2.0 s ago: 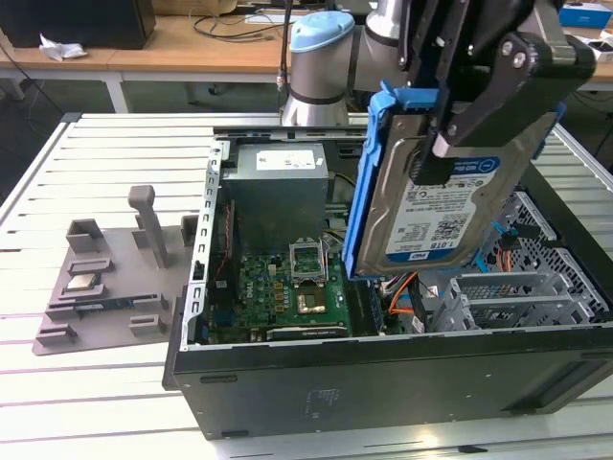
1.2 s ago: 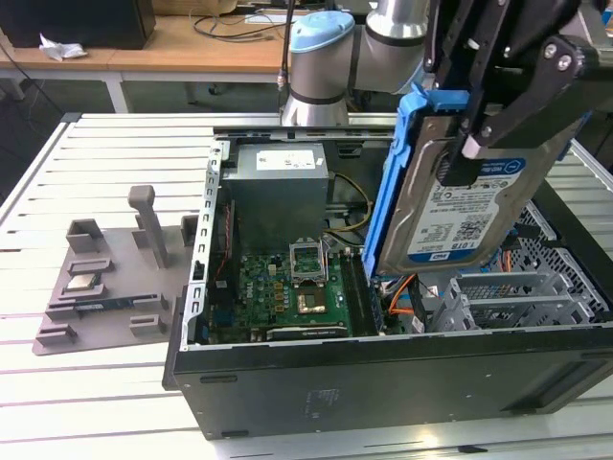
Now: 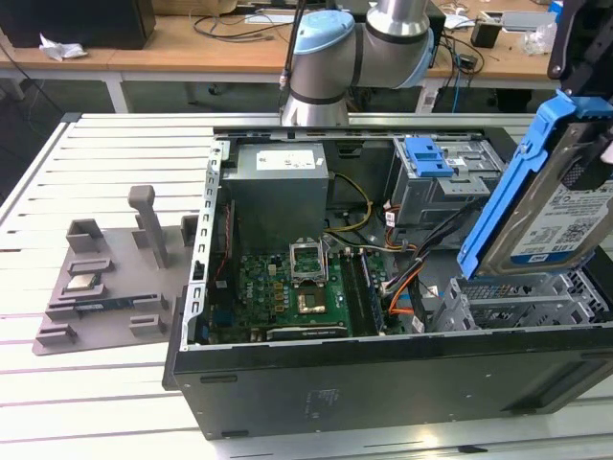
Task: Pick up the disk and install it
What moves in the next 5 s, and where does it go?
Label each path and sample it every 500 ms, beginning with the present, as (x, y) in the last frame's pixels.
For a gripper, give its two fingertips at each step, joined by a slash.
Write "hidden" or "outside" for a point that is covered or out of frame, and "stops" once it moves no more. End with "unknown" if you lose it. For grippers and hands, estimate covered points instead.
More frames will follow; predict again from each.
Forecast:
hard drive in blue caddy: (578, 191) (591, 192) (603, 195) (604, 200) (600, 205) (589, 211) (583, 213) (579, 215) (579, 215) (577, 216) (569, 220)
gripper: (549, 156)/(573, 182) (564, 157)/(589, 182) (575, 160)/(601, 185) (578, 164)/(601, 190) (577, 178)/(598, 203) (564, 179)/(583, 202) (559, 182)/(578, 206) (559, 182)/(578, 206) (558, 182)/(577, 206) (557, 184)/(576, 207) (552, 191)/(570, 214)

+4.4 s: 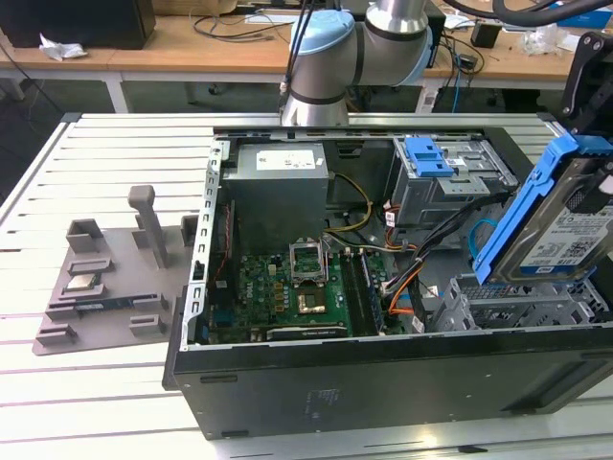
hard drive in blue caddy: (578, 216) (571, 220) (563, 224) (554, 229) (546, 238) (538, 247) (530, 257) (520, 272) (509, 288) (499, 303) (491, 315)
gripper: (558, 183)/(577, 206) (553, 189)/(571, 213) (545, 193)/(563, 216) (539, 197)/(555, 220) (531, 208)/(547, 231) (524, 219)/(538, 242) (517, 229)/(531, 251) (511, 237)/(525, 260) (510, 234)/(527, 263) (512, 239)/(524, 259) (517, 248)/(518, 249)

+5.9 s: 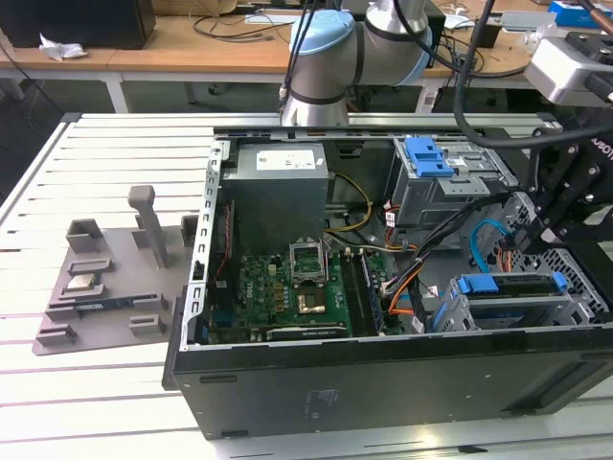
gripper: (533, 246)/(534, 246) (544, 235)/(544, 236) (537, 225)/(538, 225) (533, 220)/(534, 221) (531, 216)/(537, 225) (527, 218)/(537, 232) (523, 221)/(532, 235) (522, 225)/(531, 239) (525, 230)/(528, 234) (525, 231)/(528, 235) (529, 243)/(532, 248)

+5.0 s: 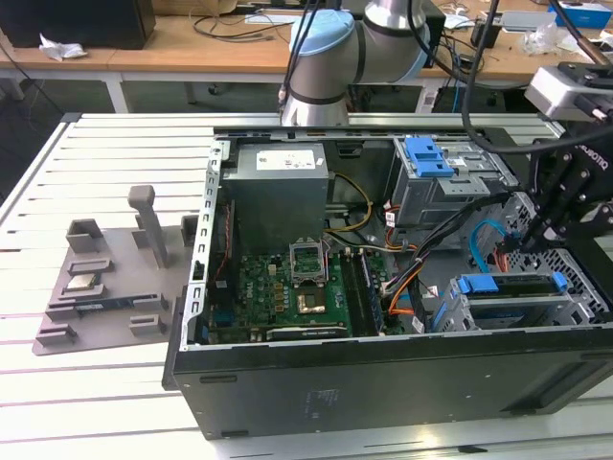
power cable with black connector: (515, 250) (520, 258) (521, 264) stops
gripper: (529, 243)/(532, 248) (536, 257)/(539, 262) (532, 264)/(535, 269) (530, 267)/(534, 272) (530, 267)/(533, 272) (532, 265)/(536, 271) (532, 266)/(535, 271) (531, 267)/(535, 272) (530, 268)/(534, 273) (528, 271)/(531, 277) (525, 272)/(529, 278)

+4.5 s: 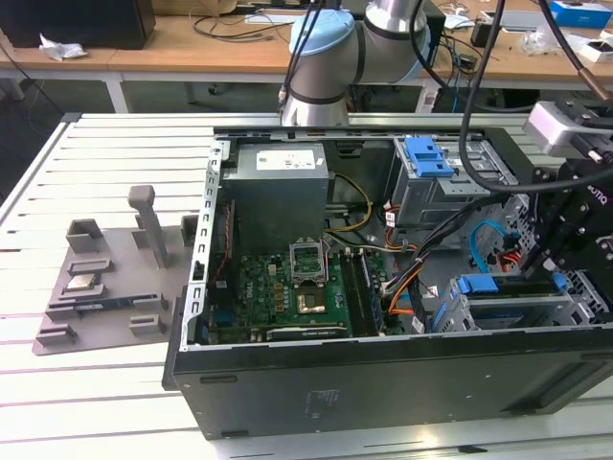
gripper: (528, 271)/(531, 277) (525, 272)/(529, 278) (526, 265)/(533, 276) (541, 248)/(541, 248) (546, 237)/(547, 238) (547, 237)/(547, 238) (541, 229)/(553, 246) (514, 228)/(527, 247) (504, 232)/(517, 251) (504, 233)/(517, 252) (508, 240)/(511, 245)

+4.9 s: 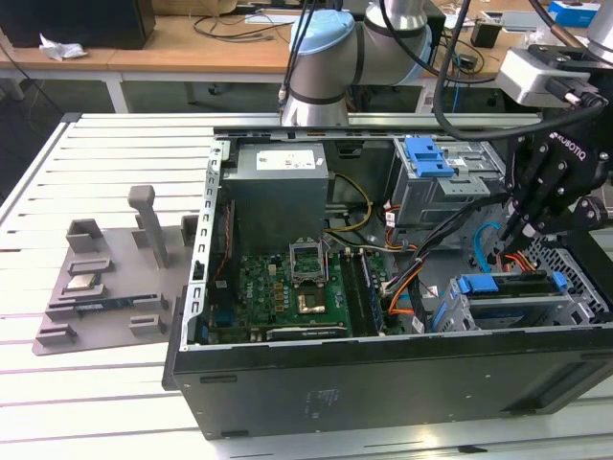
blue SATA data cable: (490, 242) (492, 245) (494, 248) (495, 251) (497, 254) stops
gripper: (508, 240)/(511, 245) (510, 243)/(513, 248) (515, 256)/(518, 260) (515, 263)/(519, 267) (515, 266)/(518, 271) (516, 266)/(519, 271) (515, 267)/(518, 272) (514, 269)/(517, 273) (512, 271)/(515, 276) (521, 252)/(523, 254) (532, 234)/(533, 234)

